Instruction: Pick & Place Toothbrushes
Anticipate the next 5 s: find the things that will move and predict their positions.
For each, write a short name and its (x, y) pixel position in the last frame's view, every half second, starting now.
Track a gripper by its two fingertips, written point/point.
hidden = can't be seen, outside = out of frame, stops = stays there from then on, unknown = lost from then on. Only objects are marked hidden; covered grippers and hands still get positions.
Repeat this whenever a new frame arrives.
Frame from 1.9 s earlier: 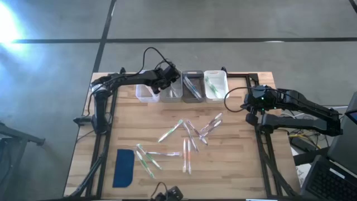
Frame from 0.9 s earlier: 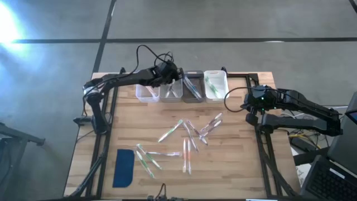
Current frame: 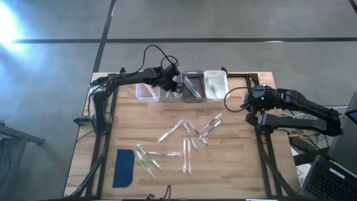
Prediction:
robot's left gripper: (171, 87)/(175, 88) (167, 88)/(173, 90) (167, 91)/(173, 93) (170, 92)/(171, 92) (177, 87)/(177, 87) (179, 81)/(179, 81) (172, 80)/(172, 80) (171, 87)/(171, 87) (171, 88)/(172, 87) (173, 84)/(177, 81) (175, 78)/(181, 78)

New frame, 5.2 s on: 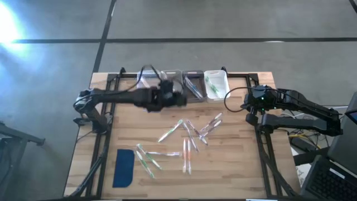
robot's left gripper: (172, 89)/(178, 91) (174, 116)/(179, 120) (168, 122)/(172, 126) (166, 133)/(169, 138) (184, 143)/(183, 149) (190, 140)/(188, 147) (178, 145)/(173, 148) (179, 150)/(174, 151) (184, 152)/(180, 154) (189, 154)/(184, 156) (186, 156)/(182, 157)

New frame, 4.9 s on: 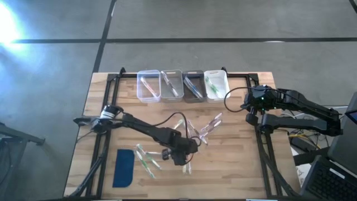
orange wrapped toothbrush: (185, 155) (184, 155) (183, 156) (184, 156) (184, 154) (190, 146) (178, 108) (166, 70) (154, 32) (144, 49) (145, 66)
robot's left gripper: (187, 156)/(182, 157) (186, 156)/(181, 158) (181, 157)/(179, 158) (180, 157)/(180, 157) (183, 156)/(182, 156) (191, 148)/(191, 149) (201, 109)/(201, 109) (181, 48)/(181, 49) (153, 32)/(154, 32) (143, 45)/(143, 45) (145, 68)/(145, 67)

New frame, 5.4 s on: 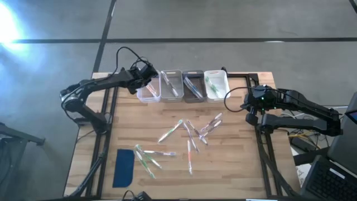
robot's left gripper: (146, 79)/(147, 78) (149, 84)/(149, 83) (148, 85)/(149, 84) (149, 85)/(153, 83) (165, 69)/(168, 68) (167, 75)/(169, 77) (164, 90)/(165, 93) (160, 102)/(160, 104) (154, 115)/(154, 117) stops

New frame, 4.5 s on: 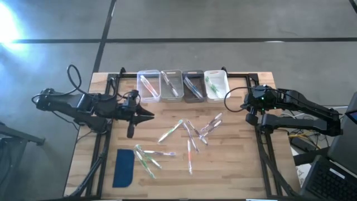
robot's right gripper: (240, 107)/(240, 107) (240, 107)/(240, 107) (227, 91)/(227, 91) (235, 62)/(235, 62) (237, 62)/(237, 62) (232, 64)/(232, 64) (226, 66)/(226, 66) (215, 69)/(215, 69) (200, 75)/(200, 75) (189, 87)/(189, 87) (177, 89)/(177, 89)

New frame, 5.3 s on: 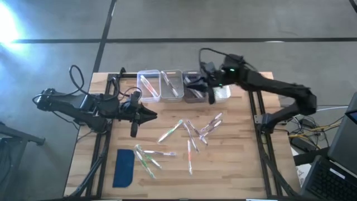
green wrapped toothbrush: (171, 131) (171, 131) (171, 131) (171, 131) (171, 131) (171, 131) (171, 131) (172, 128) (178, 117) (184, 106) (187, 100)
robot's left gripper: (157, 114)/(158, 117) (158, 115)/(158, 117) (167, 122)/(168, 131) (173, 122)/(176, 129) (169, 127)/(173, 132) (167, 132)/(171, 136) (164, 135)/(167, 140) (164, 137)/(165, 139) (165, 125)/(166, 126) (186, 109)/(186, 110) (188, 105)/(188, 106)
robot's right gripper: (186, 86)/(186, 86) (219, 92)/(219, 92) (236, 89)/(236, 89) (245, 86)/(245, 86) (248, 86)/(248, 86) (248, 86)/(248, 86) (248, 86)/(248, 86) (248, 86)/(248, 86) (243, 87)/(243, 87) (220, 94)/(220, 94) (207, 99)/(207, 95)

